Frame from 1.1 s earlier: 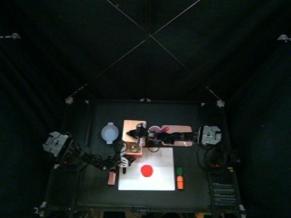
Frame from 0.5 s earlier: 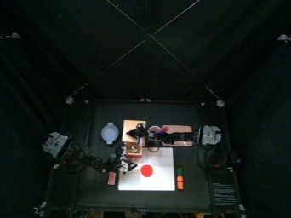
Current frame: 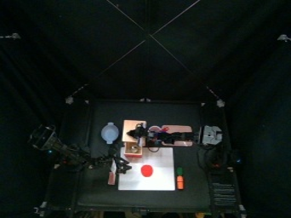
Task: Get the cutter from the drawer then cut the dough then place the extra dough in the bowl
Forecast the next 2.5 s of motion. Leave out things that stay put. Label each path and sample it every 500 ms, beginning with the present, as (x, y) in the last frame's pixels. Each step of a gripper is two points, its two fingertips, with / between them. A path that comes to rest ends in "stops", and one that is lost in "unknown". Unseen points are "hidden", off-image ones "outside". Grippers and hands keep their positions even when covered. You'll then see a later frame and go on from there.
robot's left gripper: (128, 161)/(130, 167) (121, 144)/(121, 154) (116, 139)/(115, 149) (115, 140)/(115, 151) (115, 143)/(114, 155) (115, 144)/(114, 156)
robot's right gripper: (127, 136)/(127, 136) (127, 146)/(127, 142) (132, 154)/(132, 146) stops

